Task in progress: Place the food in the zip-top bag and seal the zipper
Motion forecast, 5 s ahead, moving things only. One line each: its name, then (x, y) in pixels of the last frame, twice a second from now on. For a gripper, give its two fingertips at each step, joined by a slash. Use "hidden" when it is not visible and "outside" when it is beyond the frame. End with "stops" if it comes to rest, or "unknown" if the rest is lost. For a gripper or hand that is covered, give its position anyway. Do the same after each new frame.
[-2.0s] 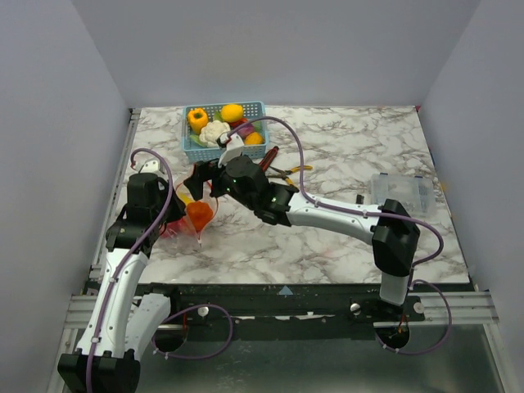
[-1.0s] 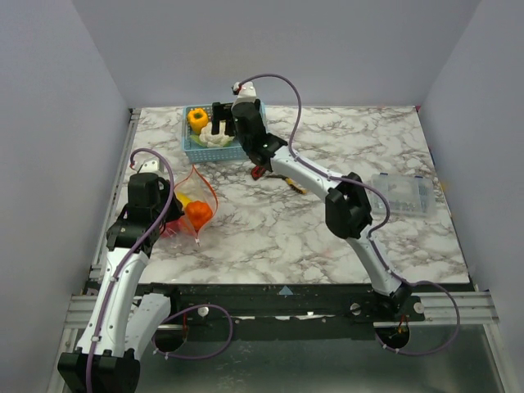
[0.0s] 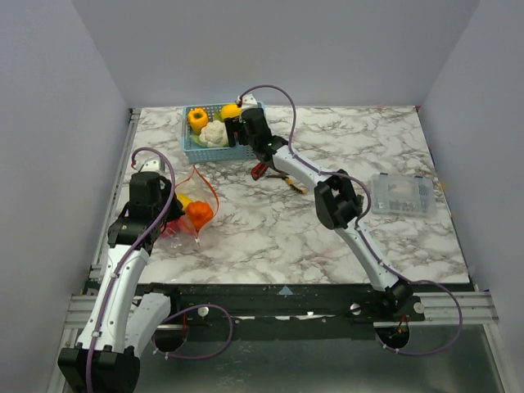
purple onion: (243, 130) hidden (241, 131) (241, 131) hidden hidden hidden hidden hidden (232, 136) (217, 168)
yellow lemon: (232, 112) (231, 113) (231, 114) (231, 114) (233, 121) (235, 124) stops
yellow-orange mango: hidden hidden (246, 143) hidden hidden (242, 160) (242, 160) (242, 160) (242, 160) (242, 160) hidden
red and black utility knife: (265, 163) (265, 163) (265, 163) (265, 163) (264, 172) stops
robot's right gripper: (230, 132)/(251, 126) (236, 133)/(251, 127) (243, 135)/(243, 135) (237, 141)/(243, 140) (229, 154)/(235, 153) (227, 147)/(241, 144) (230, 147)/(250, 140) (235, 144)/(247, 140) (233, 138)/(244, 135) (229, 131)/(240, 129) (224, 172)/(233, 169)

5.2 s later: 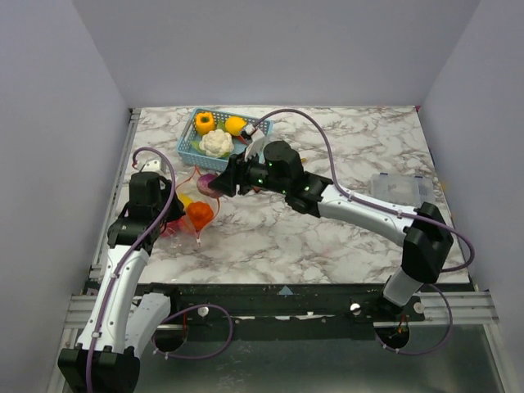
clear zip-top bag: (190, 211) (188, 211) (188, 212) (188, 212) (189, 211) (189, 211) (193, 213) (201, 219) (208, 224) stops
purple onion: (209, 185) (192, 189) (184, 194) (180, 196) (180, 196) (180, 197) (184, 197) (194, 197) (204, 200) (208, 202) (208, 202)
small orange pumpkin: (200, 214) (198, 215) (199, 214) (199, 214) (198, 214) (198, 215) (204, 218) (214, 227) (219, 235) (220, 239) (219, 240)
red fruit: (173, 226) (173, 226) (173, 226) (173, 226) (173, 226) (173, 226) (177, 225) (184, 227) (191, 229) stops
robot's left gripper: (181, 204)/(181, 204) (180, 203)/(180, 203) (180, 202)/(180, 202) (180, 202)/(180, 202) (180, 202)/(180, 202) (181, 203)/(181, 203) (190, 206)/(190, 206) (206, 213)/(206, 213) (216, 220)/(216, 220) (218, 226)/(218, 226) (218, 227)/(218, 227)
robot's right gripper: (212, 182)/(221, 177) (192, 188)/(202, 183) (179, 189)/(198, 181) (190, 174)/(208, 166) (205, 150)/(232, 142) (222, 115)/(247, 117) (226, 123)/(249, 125) (223, 124)/(244, 126) (221, 123)/(242, 124) (224, 124)/(244, 127) (228, 123)/(247, 129)

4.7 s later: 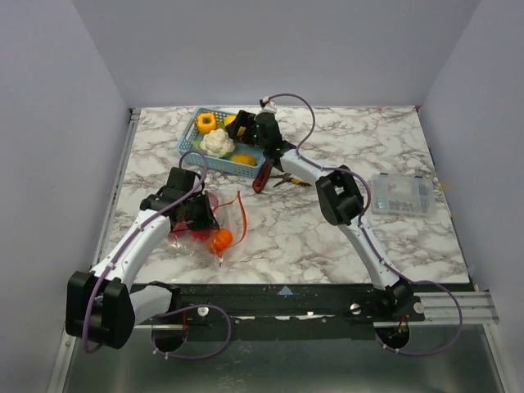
clear zip-top bag: (209, 228) (208, 228) (205, 223) (200, 217) (201, 216) stops
purple onion: (209, 202) (208, 202) (204, 201) (198, 197) (197, 196) stops
yellow lemon: (234, 124) (233, 124) (232, 123) (232, 120) (243, 126) (237, 178) (217, 203) (206, 197) (211, 206) stops
small orange pumpkin: (219, 240) (219, 240) (215, 236) (207, 228) (205, 227) (204, 226) (201, 228) (201, 228) (201, 229) (201, 229) (196, 229)
red fruit: (194, 231) (193, 231) (190, 229) (183, 226) stops
robot's left gripper: (219, 226)/(219, 226) (217, 226)/(217, 226) (211, 221)/(211, 221) (201, 211)/(201, 211) (200, 209)/(200, 209) (199, 209)/(199, 209) (199, 208)/(199, 208) (199, 207)/(199, 207) (199, 207)/(199, 207) (198, 207)/(198, 207) (189, 205)/(189, 205)
robot's right gripper: (228, 126)/(247, 130) (226, 119)/(244, 126) (231, 119)/(241, 124) (232, 114)/(242, 119) (244, 120)/(256, 123) (240, 172)/(252, 170) (217, 203)/(230, 197) (205, 193)/(223, 188) (202, 190)/(225, 183) (220, 162)/(242, 156) (231, 135)/(248, 130)

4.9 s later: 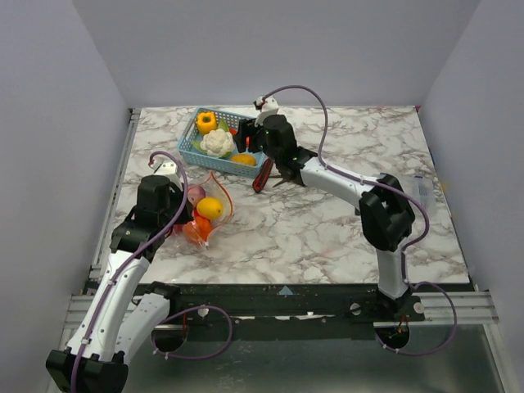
yellow-orange mango: (243, 160) (243, 160) (243, 160) (243, 161) (242, 162) (240, 157) (237, 169) (231, 185) (214, 199) (199, 199) (195, 200)
yellow bell pepper: (206, 123) (206, 123) (206, 123) (214, 121) (221, 119) stops
robot's right gripper: (234, 136)/(251, 131) (230, 141)/(245, 132) (236, 157)/(248, 147) (235, 164)/(248, 151) (236, 171)/(247, 160) (236, 165)/(246, 158) (232, 153)/(244, 147) (230, 196)/(243, 190) (205, 213)/(219, 207) (192, 205)/(209, 200) (192, 208)/(214, 201)

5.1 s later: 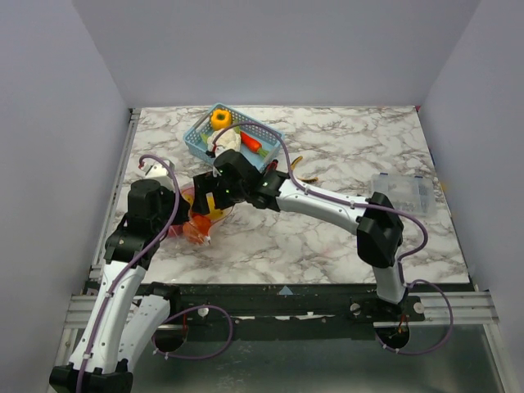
clear zip-top bag: (198, 214) (199, 214) (215, 219) (219, 218) (211, 217) (211, 214) (220, 214) (226, 215) (229, 216) (227, 214) (224, 214)
purple onion: (192, 196) (193, 196) (211, 201) (213, 200) hidden hidden hidden hidden hidden hidden hidden
yellow lemon: (213, 210) (210, 208) (232, 213) (232, 201) (214, 200) (210, 199) (214, 197) (219, 196) (222, 197) (221, 197) (218, 197)
yellow-orange mango: (195, 201) (188, 205) (202, 216) (210, 217) (200, 224) (202, 227) (211, 228) (217, 230) stops
small orange pumpkin: (196, 228) (198, 229) (217, 233) (227, 230) (221, 229) (225, 225) (233, 221) stops
red fruit: (178, 227) (180, 228) (193, 235) (208, 237) (209, 243) (217, 243) (226, 241) (232, 241) stops
robot's left gripper: (189, 203)/(189, 203) (191, 204)/(191, 204) (205, 202)/(205, 202) (213, 200)/(213, 200) (194, 211)/(206, 202) (181, 193)/(203, 200) (206, 189)/(223, 203) (216, 197)/(228, 208) (219, 203)/(228, 210) (224, 205)/(224, 205) (220, 206)/(220, 206)
robot's right gripper: (193, 209)/(216, 201) (213, 214)/(234, 204) (222, 244)/(240, 230) (218, 215)/(224, 211) (216, 210)/(216, 210) (223, 201)/(223, 201) (228, 198)/(228, 198) (231, 201)/(231, 200) (235, 205)/(235, 205) (233, 206)/(233, 202) (245, 221)/(254, 197)

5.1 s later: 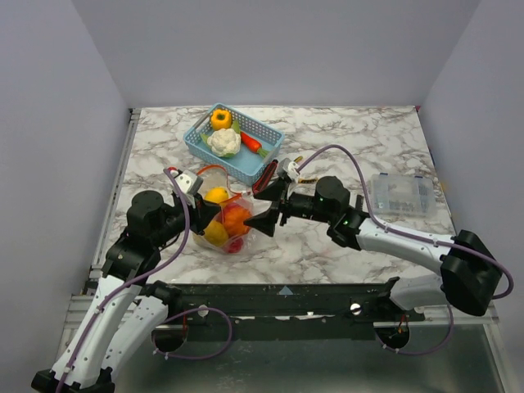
clear zip-top bag: (224, 214) (224, 214) (224, 221) (231, 226) (234, 231) (233, 233) stops
yellow lemon: (217, 197) (216, 197) (220, 205) (224, 206) (226, 209) (228, 210) (228, 212) (225, 214) stops
small orange pumpkin: (237, 221) (237, 220) (237, 230) (244, 227) (246, 229) (246, 234) stops
red fruit: (233, 243) (234, 243) (230, 253) (242, 249) (243, 250) (241, 254) stops
robot's left gripper: (220, 206)/(220, 206) (221, 206)/(221, 206) (218, 205)/(220, 206) (227, 183)/(239, 195) (245, 190)/(249, 196) (245, 194)/(249, 200) (244, 197)/(247, 200) (244, 199)/(244, 199) (242, 201)/(242, 201) (240, 198)/(244, 204) (242, 199)/(245, 203)
robot's right gripper: (244, 220)/(253, 197) (241, 213)/(241, 200) (238, 209)/(238, 208) (235, 198)/(235, 197) (238, 205)/(238, 205) (239, 209)/(239, 209) (240, 210)/(240, 209) (242, 212)/(241, 209) (242, 214)/(242, 214) stops

